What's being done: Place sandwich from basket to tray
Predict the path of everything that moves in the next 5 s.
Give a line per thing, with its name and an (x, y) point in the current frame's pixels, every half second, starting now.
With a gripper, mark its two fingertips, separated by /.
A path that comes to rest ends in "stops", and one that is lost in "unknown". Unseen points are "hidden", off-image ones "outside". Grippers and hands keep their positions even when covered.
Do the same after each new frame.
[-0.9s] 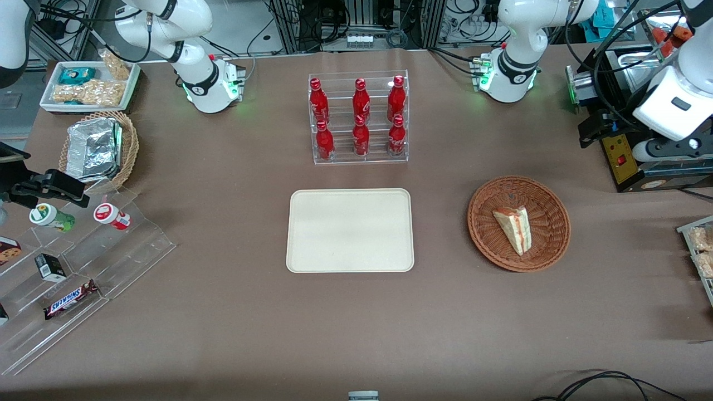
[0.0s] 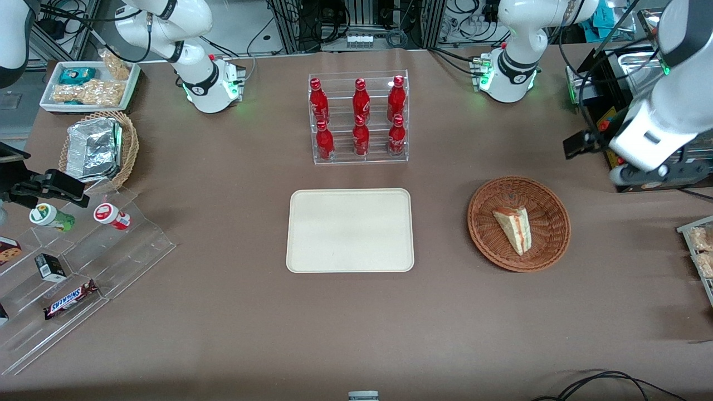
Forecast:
wedge sandwich: (514, 228) (514, 228) (514, 228) (514, 228) (514, 228) (514, 228) (510, 230) (459, 225) (376, 231) (360, 233) (349, 235)
gripper: (568, 155)/(613, 152) (544, 194)/(583, 186) (520, 223)/(548, 207) (517, 225)/(540, 209) (518, 231)/(542, 214) (504, 226)/(525, 212) (514, 222)/(520, 218) (455, 209)/(462, 207) (366, 210)/(371, 210) (345, 217)/(354, 217) (350, 229)/(380, 220)

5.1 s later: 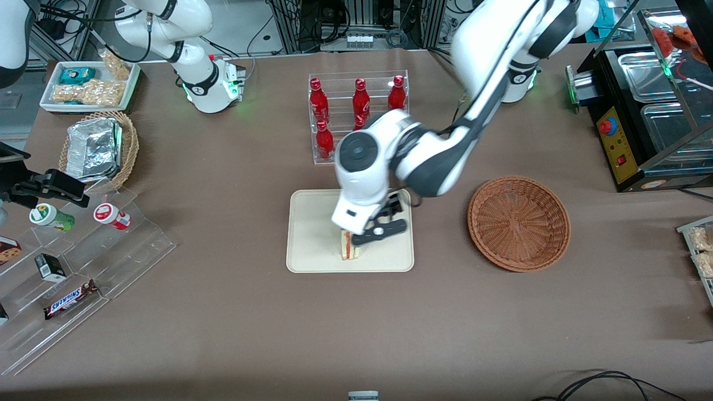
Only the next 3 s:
gripper: (355, 229)/(387, 218) (444, 222)/(482, 209) (577, 191)/(620, 179) (594, 165)/(636, 153) (624, 141)/(664, 122) (608, 129)/(648, 110) (614, 135)/(654, 116)

